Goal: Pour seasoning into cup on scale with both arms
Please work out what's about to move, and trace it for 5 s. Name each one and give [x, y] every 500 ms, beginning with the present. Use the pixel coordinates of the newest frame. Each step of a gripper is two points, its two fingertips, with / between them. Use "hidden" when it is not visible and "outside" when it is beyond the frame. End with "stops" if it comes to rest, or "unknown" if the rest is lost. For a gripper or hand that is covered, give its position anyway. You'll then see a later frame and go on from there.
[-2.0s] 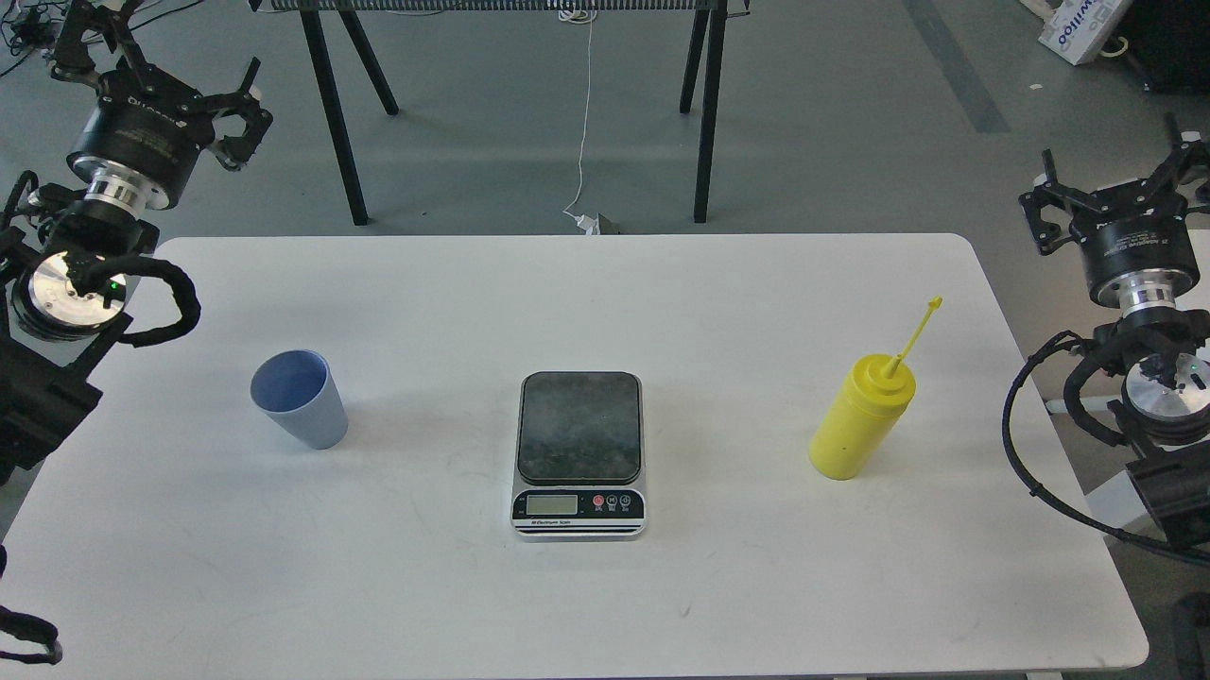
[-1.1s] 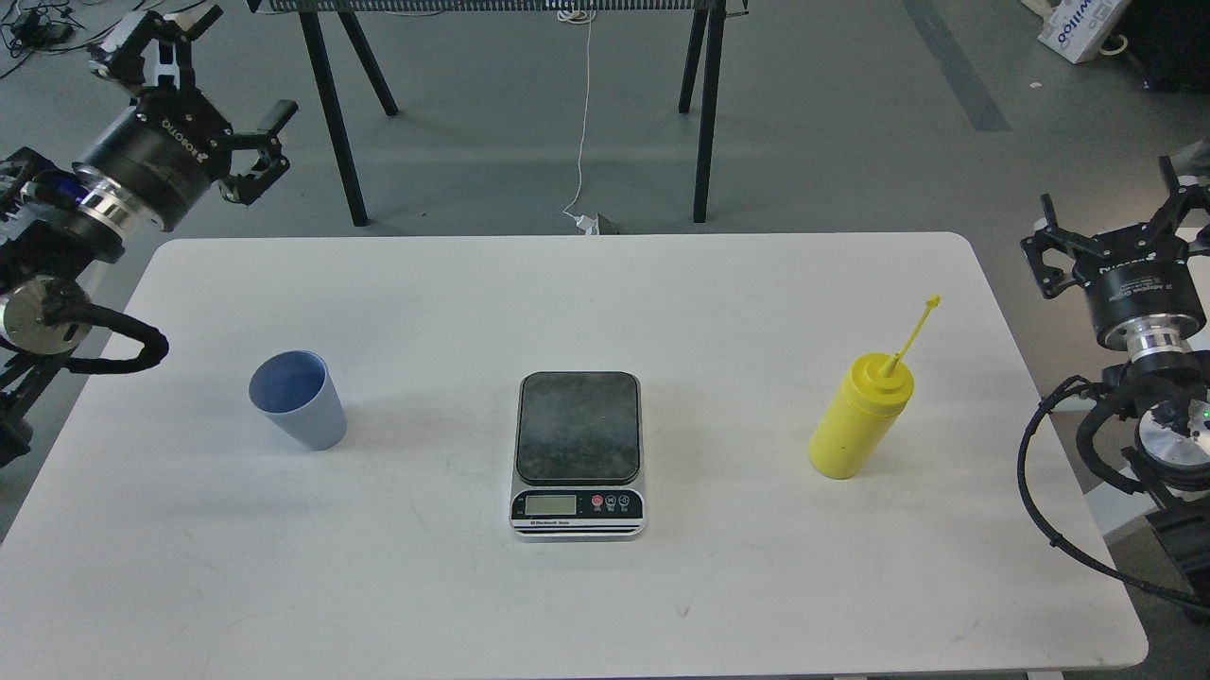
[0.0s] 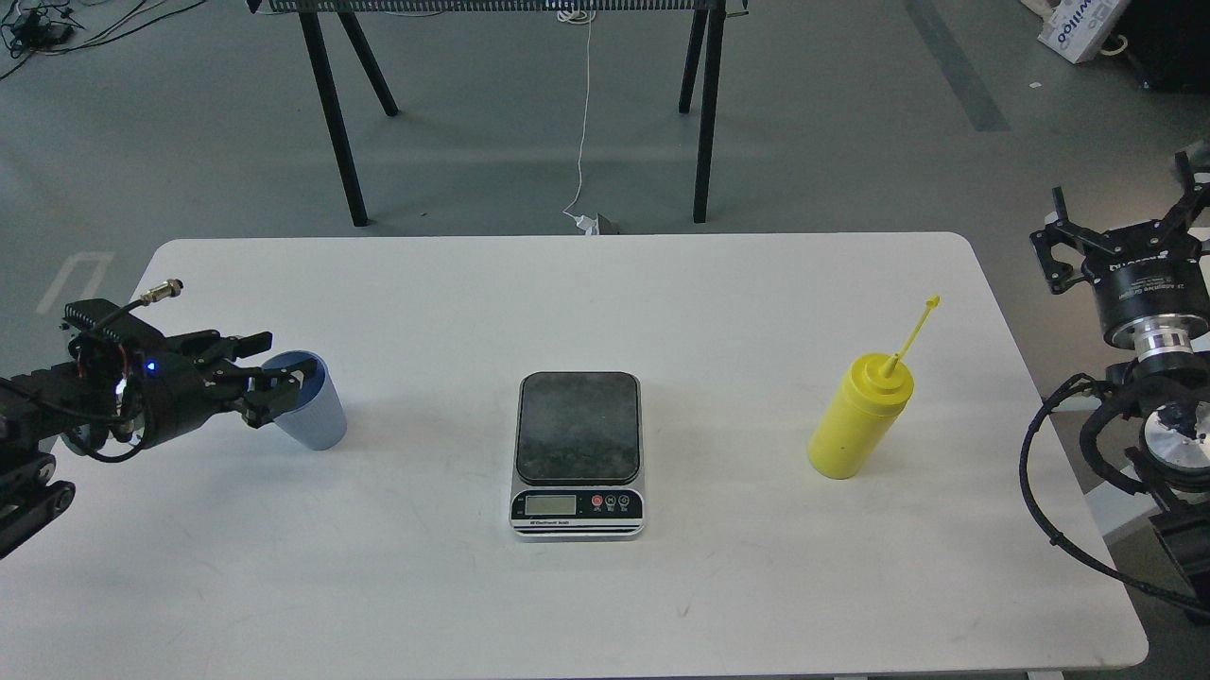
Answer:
blue ribbed cup: [299, 399] [302, 399] [391, 291] [599, 359] [589, 389] [577, 389] stops
robot's left gripper: [313, 372]/[275, 347] [284, 370]/[281, 368] [365, 258]/[362, 256] [592, 311]/[590, 308] [586, 350]/[582, 344] [586, 371]/[555, 325] [602, 155]/[562, 185] outside/[398, 20] outside/[328, 41] outside/[324, 39] outside/[323, 33]
robot's right gripper: [1184, 156]/[1070, 186] [1180, 161]/[1067, 191] [1181, 164]/[1068, 194] outside/[1113, 190] outside/[1141, 185] outside/[1140, 184] outside/[1148, 258] [1107, 452]/[1006, 465] [925, 420]/[845, 450] [910, 406]/[831, 427] [911, 366]/[850, 380]

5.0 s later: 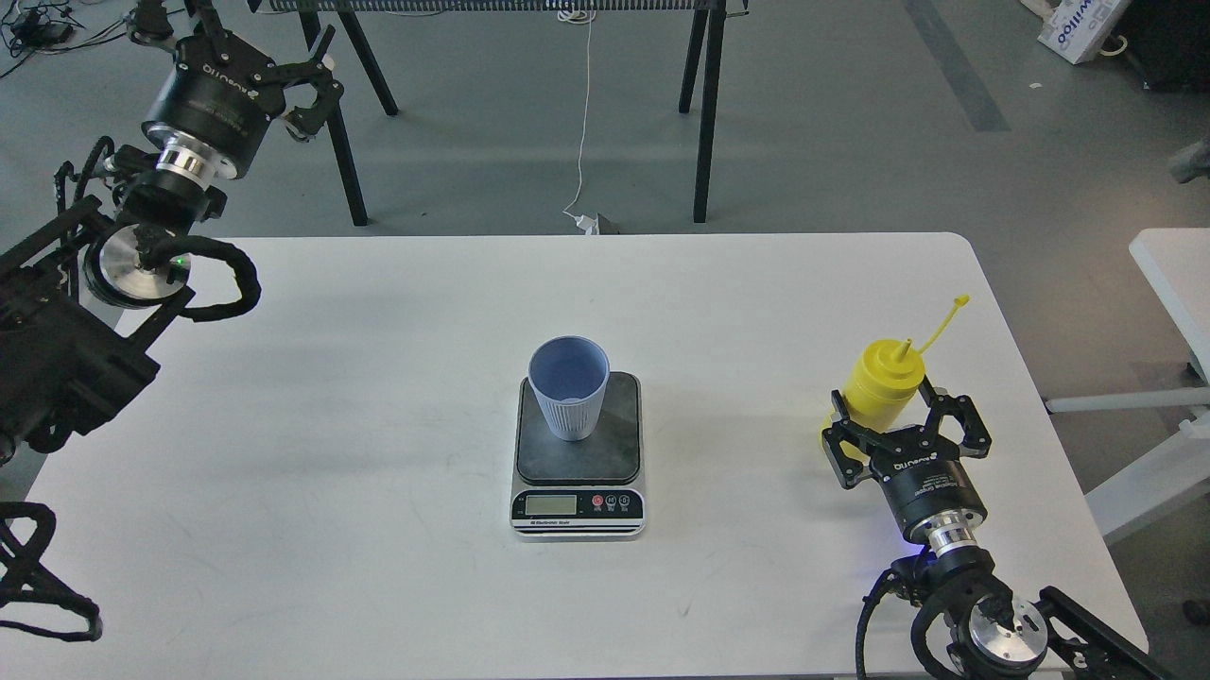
yellow squeeze bottle: [873, 399] [859, 298] [798, 160] [642, 159] [589, 203] [583, 205] [751, 174] [866, 257] [868, 369] [865, 396] [867, 403]
robot's left gripper: outside/[323, 34] outside/[307, 23] outside/[295, 21] outside/[306, 39] outside/[311, 57] outside/[308, 56] outside/[305, 59] outside/[283, 59] [183, 1]/[277, 73] stops
robot's right gripper: [912, 367]/[850, 382] [897, 285]/[860, 298] [777, 90]/[763, 130] [594, 144]/[615, 170] [545, 243]/[575, 241] [556, 236]/[586, 229] [697, 170]/[713, 195] [867, 224]/[845, 259] [879, 339]/[847, 355] [891, 391]/[825, 418] [940, 415]/[863, 444]

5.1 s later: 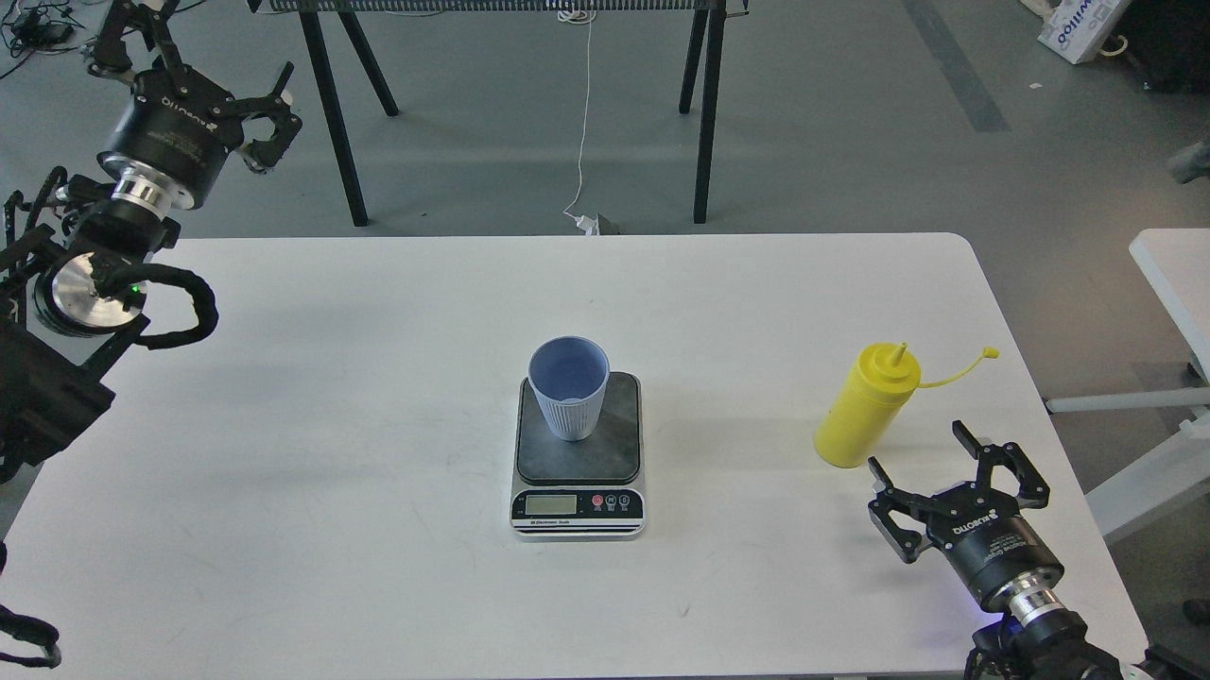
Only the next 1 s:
robot's right gripper: [958, 424]/[880, 456] [1160, 291]/[1055, 332] outside/[1078, 57]

